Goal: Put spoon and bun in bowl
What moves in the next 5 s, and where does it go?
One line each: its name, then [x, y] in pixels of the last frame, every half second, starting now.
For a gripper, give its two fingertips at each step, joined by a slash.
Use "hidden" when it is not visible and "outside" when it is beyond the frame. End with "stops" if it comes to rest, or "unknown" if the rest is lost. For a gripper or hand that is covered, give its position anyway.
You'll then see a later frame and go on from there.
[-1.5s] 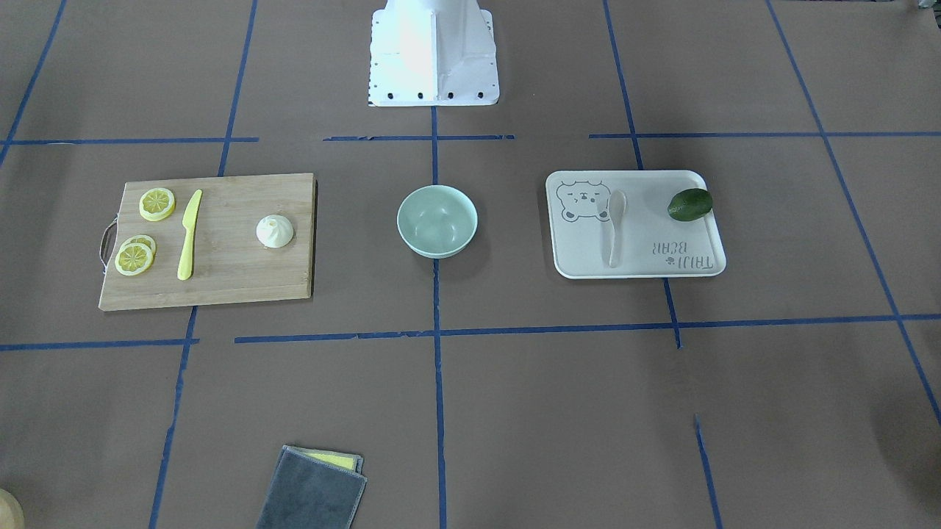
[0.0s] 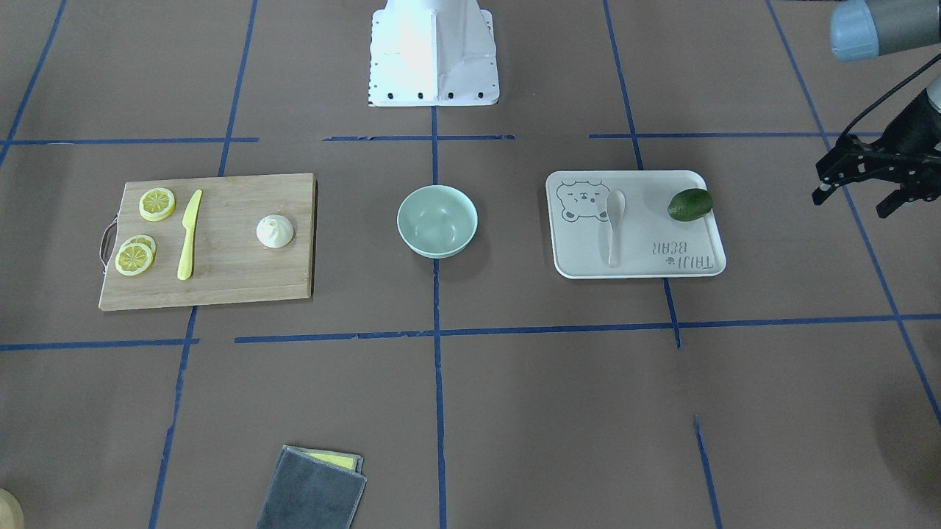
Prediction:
white spoon: [615, 226] [615, 226] [615, 226] [615, 226] [615, 226] [615, 226] [615, 226] [615, 226] [623, 215] [608, 204] [571, 203]
robot's left gripper: [882, 213]/[822, 202] [773, 225]/[719, 219] [673, 234]/[624, 235] [639, 242]/[595, 244] [635, 243]/[597, 245] [627, 239]/[594, 240] [625, 239]/[599, 240] [620, 239]/[607, 240] [624, 229]/[616, 229] [616, 213]/[608, 214] [571, 215]/[564, 217]
robot's right gripper: outside outside outside outside [18, 227]/outside [34, 228]/outside [37, 230]/outside [39, 231]/outside [44, 231]/outside [98, 238]/[40, 238] [187, 237]/[133, 239]

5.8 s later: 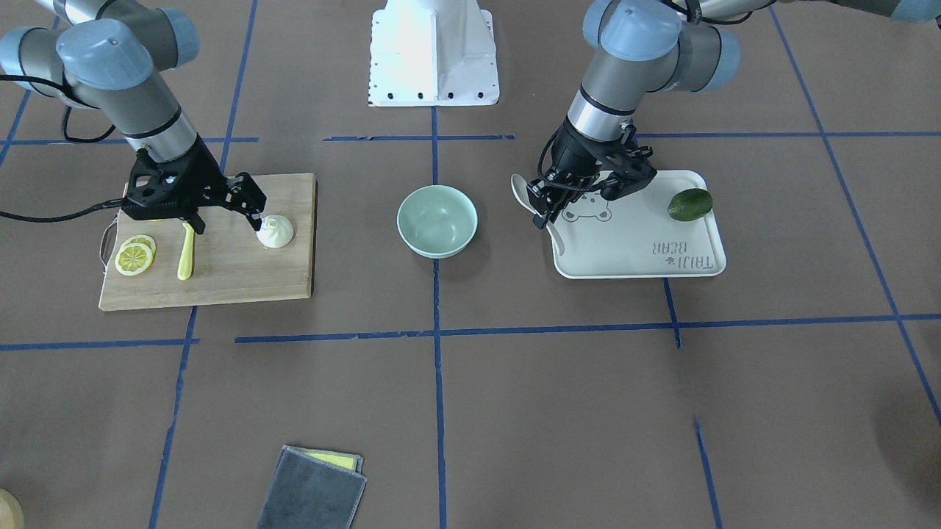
white spoon: [535, 210] [533, 210] [530, 211] [509, 222] [478, 222] [455, 224] [449, 231] stops
white bun: [275, 231] [275, 231] [275, 231] [278, 232] [277, 233] [282, 234] [297, 235] [340, 231] [396, 225] [441, 219] [445, 213]
robot's left gripper: [543, 227]/[536, 230] [541, 228]/[534, 230] [537, 230]/[530, 233] [517, 241]/[510, 245] [481, 237]/[475, 240] [464, 236]/[456, 239] [476, 216]/[442, 228] [533, 207]/[485, 217] [615, 218]/[562, 223] [712, 227]/[654, 228] [788, 233]/[725, 230]
robot's right gripper: [279, 225]/[228, 229] [298, 224]/[250, 228] [294, 229]/[260, 232] [283, 231]/[274, 232] [280, 231]/[272, 232] [282, 232]/[276, 233] [292, 233]/[287, 234] [344, 227]/[338, 228] [411, 221]/[405, 222] [445, 214]/[437, 215] [453, 210]/[419, 215]

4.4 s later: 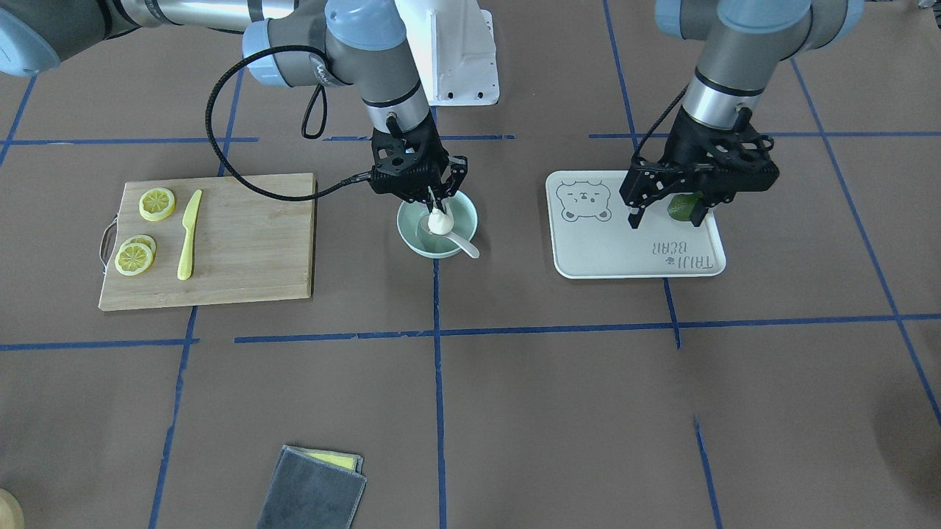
white bun: [440, 220] [444, 214] [442, 213] [428, 222] [421, 225] stops
robot's left gripper: [691, 226]/[634, 228] [771, 232]/[709, 229] [844, 237]/[778, 231] [938, 253]/[865, 244] outside outside outside outside outside stops
robot's right gripper: [442, 216]/[436, 217] [451, 211]/[426, 215] [453, 207]/[401, 212] [431, 216]/[377, 219] [338, 228]/[277, 235] [158, 240]/[88, 255] outside outside outside outside outside

